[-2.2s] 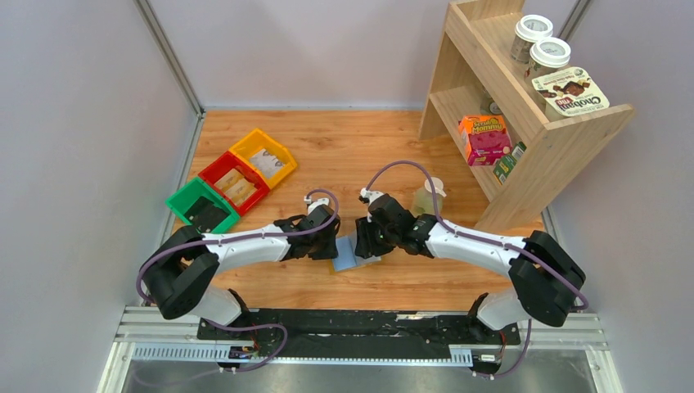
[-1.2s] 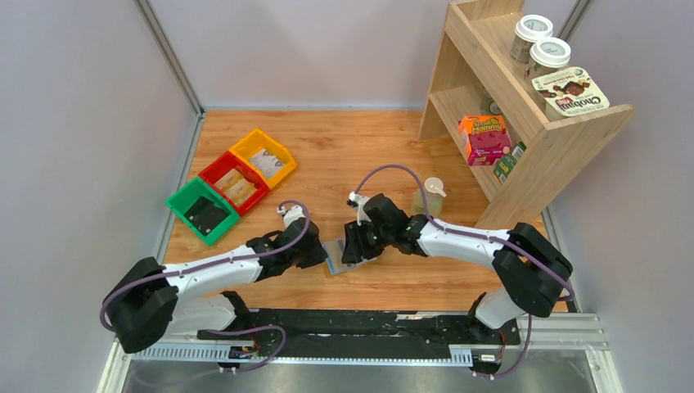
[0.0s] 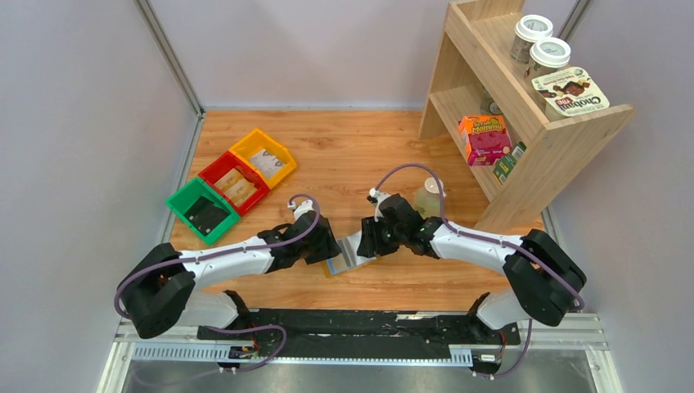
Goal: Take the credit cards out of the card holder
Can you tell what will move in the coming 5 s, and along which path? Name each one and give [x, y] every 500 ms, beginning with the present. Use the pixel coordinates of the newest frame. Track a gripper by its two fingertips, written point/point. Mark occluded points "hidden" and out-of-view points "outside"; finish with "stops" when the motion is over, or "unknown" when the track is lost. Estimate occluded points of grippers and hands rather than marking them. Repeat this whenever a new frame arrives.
gold credit card: [342, 255] [345, 254] [357, 251] [369, 252] [369, 252] [366, 253] stops
robot's left gripper: [326, 254]/[341, 249] [330, 251]/[344, 247] [346, 239]/[360, 235] [371, 236]/[384, 233] [350, 232]/[362, 229] [348, 243]/[360, 240] [352, 249]/[364, 244] [357, 252]/[367, 248] [357, 251]/[366, 245] [357, 249]/[362, 246] [358, 246]/[358, 246]
robot's right gripper: [358, 253]/[369, 250] [362, 251]/[373, 249] [370, 247]/[381, 245] [386, 233]/[394, 233] [373, 240]/[375, 240] [373, 245]/[375, 245] stops

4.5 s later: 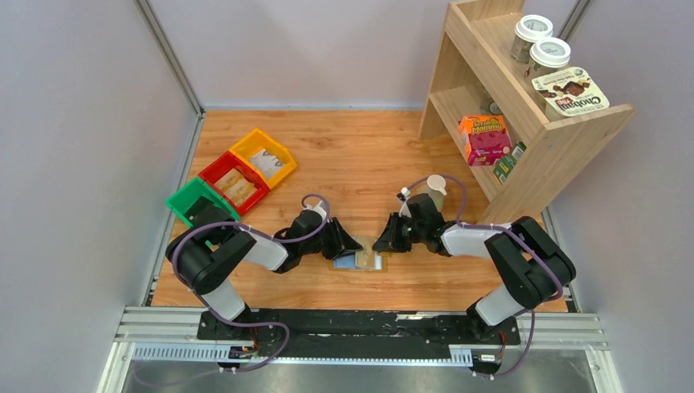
gold credit card: [365, 254] [362, 253] [359, 252] [357, 251] [348, 244] [333, 230] [333, 240] [332, 249] [338, 221] [340, 207] [341, 206]
robot's left gripper: [357, 249]/[362, 246] [359, 246]/[359, 246] [351, 248]/[353, 247] [353, 249]/[353, 249] [345, 237]/[345, 237] [332, 227]/[332, 227] [329, 245]/[329, 245] [327, 243]/[329, 250] [295, 208]/[316, 220] [308, 209]/[324, 213] [328, 208]/[333, 209]
robot's right gripper: [374, 247]/[375, 247] [373, 247]/[374, 248] [373, 248]/[374, 248] [373, 248]/[374, 248] [373, 247]/[376, 248] [360, 233]/[373, 224] [354, 246]/[356, 226] [342, 248]/[342, 248] [351, 222]/[351, 222] [353, 210]/[353, 210] [354, 208]/[354, 208]

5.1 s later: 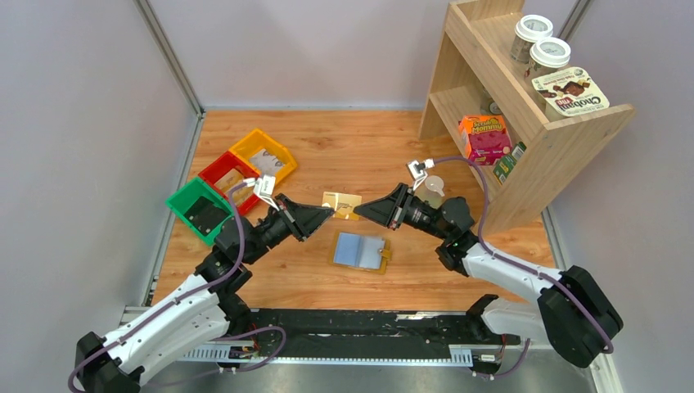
yellow card holder with blue sleeves: [361, 252] [361, 252] [361, 252] [361, 252] [361, 252] [359, 251] [350, 246] [338, 241] stops
gold credit card: [342, 205] [297, 191] [240, 184] stops
robot's left gripper: [332, 208]/[332, 208] [296, 196]/[296, 196] [232, 189]/[232, 189] [232, 181]/[232, 181] [232, 189]/[245, 172] [221, 178]/[242, 164] [228, 224]/[251, 214] [227, 237]/[252, 228] [195, 239]/[226, 227] [194, 242]/[225, 230] [198, 248]/[227, 234]
robot's right gripper: [354, 208]/[354, 208] [361, 212]/[370, 208] [375, 218]/[395, 211] [380, 223]/[401, 215] [373, 223]/[396, 217] [366, 257]/[387, 254] [358, 243]/[371, 241] [359, 200]/[389, 193] [423, 194]/[457, 187] [465, 210]/[499, 205] [475, 208]/[510, 207]

